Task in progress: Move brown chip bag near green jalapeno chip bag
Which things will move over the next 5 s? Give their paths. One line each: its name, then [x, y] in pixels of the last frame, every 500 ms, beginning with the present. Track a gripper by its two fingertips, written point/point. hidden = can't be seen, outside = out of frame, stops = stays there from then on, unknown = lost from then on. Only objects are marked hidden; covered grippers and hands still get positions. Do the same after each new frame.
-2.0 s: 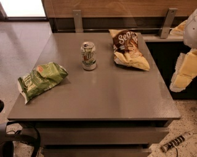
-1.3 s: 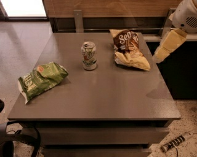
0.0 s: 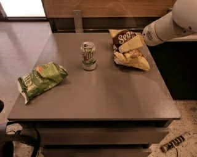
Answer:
brown chip bag: [128, 51] [128, 51] [127, 51] [126, 51] [124, 51] [124, 50] [124, 50] [124, 50] [124, 50] [129, 44] [146, 27]
robot gripper: [120, 50]/[135, 34] [117, 51]/[132, 34] [113, 52]/[129, 35] [111, 53]/[126, 37] [112, 52]/[122, 40] [114, 51]/[120, 43] [114, 51]/[119, 44] [114, 51]/[119, 44] [115, 51]/[119, 44] [120, 45]/[124, 38] [135, 27]/[140, 20]

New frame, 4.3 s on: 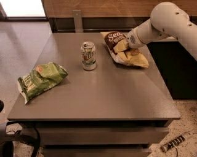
brown chip bag: [124, 50] [140, 33] [156, 22] [164, 21] [155, 32] [142, 39] [120, 45] [95, 56] [84, 67] [79, 73] [78, 75]
robot gripper: [115, 51]/[119, 44] [130, 33]/[135, 26] [145, 21]/[150, 14] [153, 20]/[157, 12] [146, 36]/[150, 28] [136, 44]/[140, 36] [117, 52]/[121, 42] [96, 64]/[99, 54] [88, 74]/[90, 64] [84, 79]/[86, 69] [83, 82]/[84, 68]

